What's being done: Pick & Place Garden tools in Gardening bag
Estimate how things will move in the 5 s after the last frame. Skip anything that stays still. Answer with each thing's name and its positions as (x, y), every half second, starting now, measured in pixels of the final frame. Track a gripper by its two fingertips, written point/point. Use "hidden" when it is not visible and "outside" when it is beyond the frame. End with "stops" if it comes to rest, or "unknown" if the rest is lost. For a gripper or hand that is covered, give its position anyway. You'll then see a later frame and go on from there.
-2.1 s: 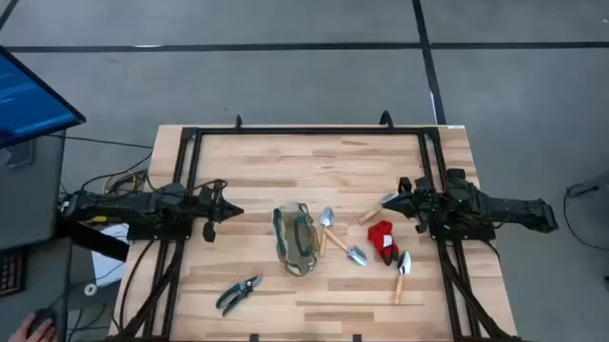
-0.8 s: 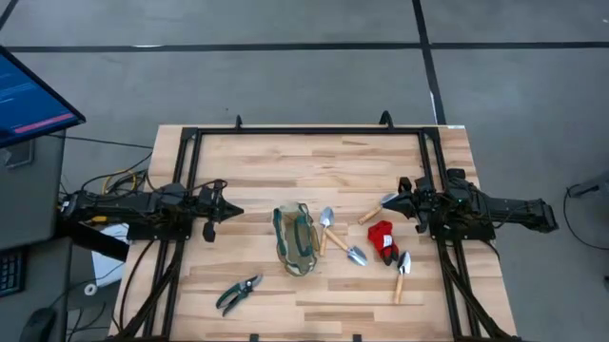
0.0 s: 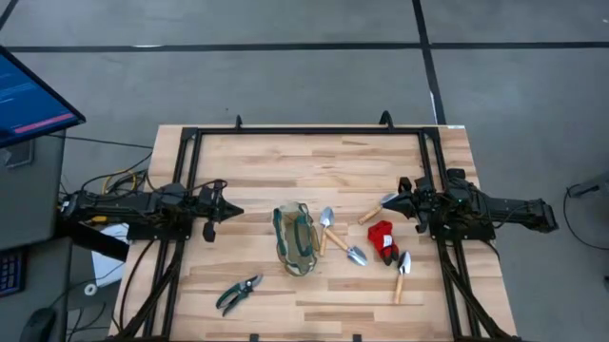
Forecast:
robot's left gripper: (244, 212)/(244, 213) (244, 212)/(244, 213) (244, 212)/(244, 213) (244, 212)/(243, 212) (243, 212)/(243, 212) (243, 211)/(243, 211) (232, 186)/(231, 187) (221, 178)/(221, 178) (234, 183)/(233, 183) stops
robot's right gripper: (382, 205)/(382, 205) (382, 205)/(382, 205) (382, 205)/(382, 205) (382, 205)/(382, 205) (382, 205)/(382, 205) (382, 205)/(382, 205) (387, 195)/(387, 195) (399, 179)/(399, 179) (399, 178)/(398, 177) (403, 213)/(406, 210) (416, 236)/(423, 230)

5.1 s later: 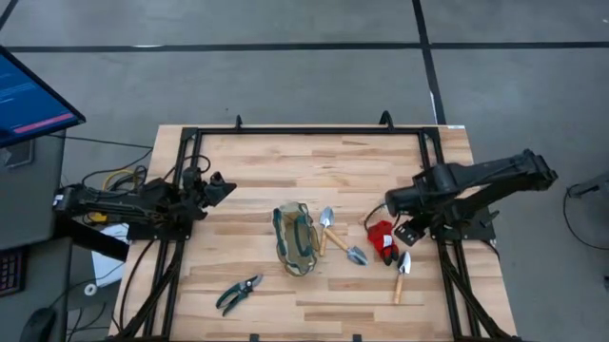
red and black gardening gloves: (383, 242) (383, 242) (383, 242) (383, 243) (383, 243) (383, 244) (365, 231) (305, 209) (298, 221) (293, 226) (294, 231)
robot's left gripper: (237, 187)/(236, 187) (247, 193)/(246, 193) stops
robot's right gripper: (413, 237)/(421, 229) (400, 230)/(415, 220) (396, 242)/(411, 233) (386, 247)/(400, 238) (373, 252)/(389, 240) (375, 250)/(382, 245) (357, 232)/(360, 230) (297, 221)/(299, 217) (285, 241)/(288, 238) (291, 231)/(295, 228) (289, 238)/(292, 235)

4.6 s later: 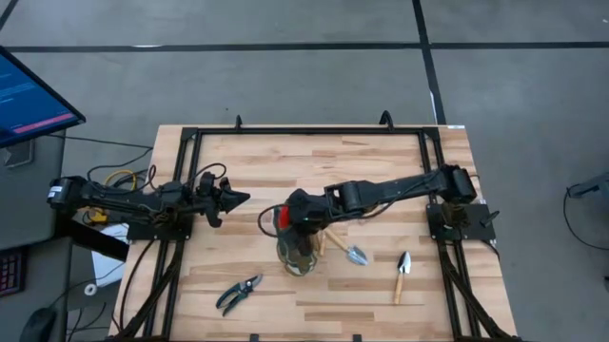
red and black gardening gloves: (293, 225) (294, 233) (304, 242) stops
robot's right gripper: (287, 233)/(290, 230) (288, 240)/(291, 238) (298, 243)/(302, 241) (296, 245)/(307, 236) (297, 244)/(309, 233) (303, 234)/(315, 224) (336, 221)/(347, 208) (368, 226)/(379, 211) (348, 249)/(355, 234) (340, 255)/(344, 239) (339, 257)/(342, 242)

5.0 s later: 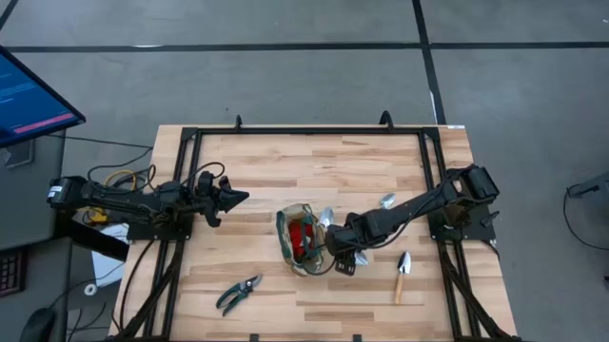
wide trowel with wooden handle: (346, 248) (347, 247) (349, 242) (351, 237) (347, 233) (333, 220) (328, 228) (324, 229) (323, 232) stops
robot's right gripper: (339, 257)/(342, 242) (334, 250)/(337, 235) (339, 246)/(343, 232) (340, 238)/(342, 235) (337, 230)/(338, 227) (320, 220)/(320, 215) (328, 220)/(327, 216) (320, 228)/(320, 223) (318, 226)/(318, 221) (319, 225)/(318, 220) (313, 230)/(313, 225)

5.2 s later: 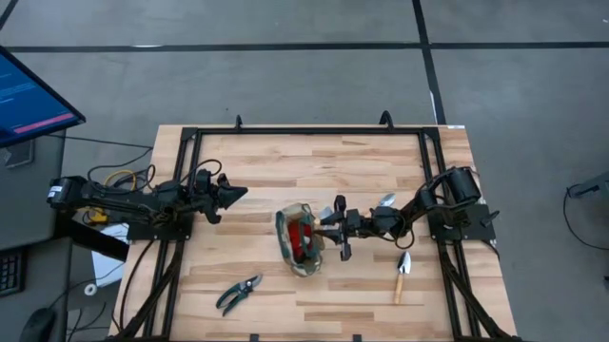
small trowel with wooden handle: (378, 208) (378, 208) (378, 208) (378, 208) (378, 208) (376, 207) (369, 202) (362, 198) (347, 178) (344, 177) (329, 194)
robot's left gripper: (247, 189)/(247, 189) (247, 189)/(247, 189) (246, 189)/(246, 189) (245, 186)/(245, 186) (245, 186)/(245, 186) (245, 186)/(245, 186) (246, 187)/(245, 187) (245, 187)/(245, 187) (245, 184)/(245, 184) (236, 165)/(236, 166) (236, 165)/(236, 165)
robot's right gripper: (313, 231)/(312, 225) (313, 234)/(312, 221) (330, 213)/(333, 198) (367, 196)/(377, 186) (370, 220)/(368, 205) (371, 225)/(366, 211) (367, 222)/(365, 217) (359, 213)/(359, 210) (340, 178)/(339, 174) (345, 174)/(343, 170) (331, 187)/(328, 184)

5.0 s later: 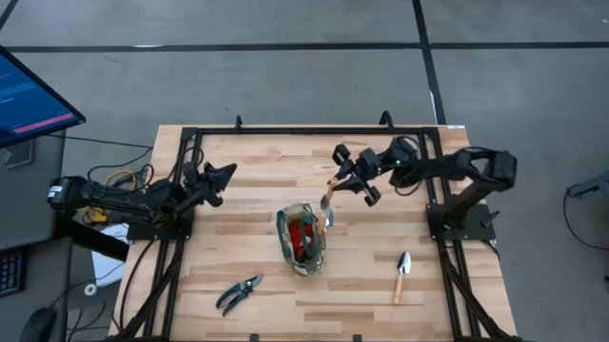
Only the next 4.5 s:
small trowel with wooden handle: (329, 194) (320, 211) (323, 205) (321, 212) (320, 204) (318, 190) (315, 187) (306, 192) (289, 207) (269, 222)
robot's left gripper: (236, 165)/(236, 165) (236, 166)/(236, 166) (236, 166)/(236, 166) (236, 166)/(236, 166) (235, 163)/(235, 163) (228, 156)/(228, 156) (223, 152)/(223, 152) (225, 154)/(225, 154) (234, 174)/(232, 179) (239, 177)/(236, 185)
robot's right gripper: (331, 187)/(328, 184) (321, 205)/(318, 201) (325, 200)/(322, 197) (324, 206)/(321, 203) (321, 195)/(318, 191) (319, 182)/(317, 179) (318, 182)/(315, 178) (305, 189)/(302, 185) (275, 201)/(273, 197) (256, 227)/(253, 223)

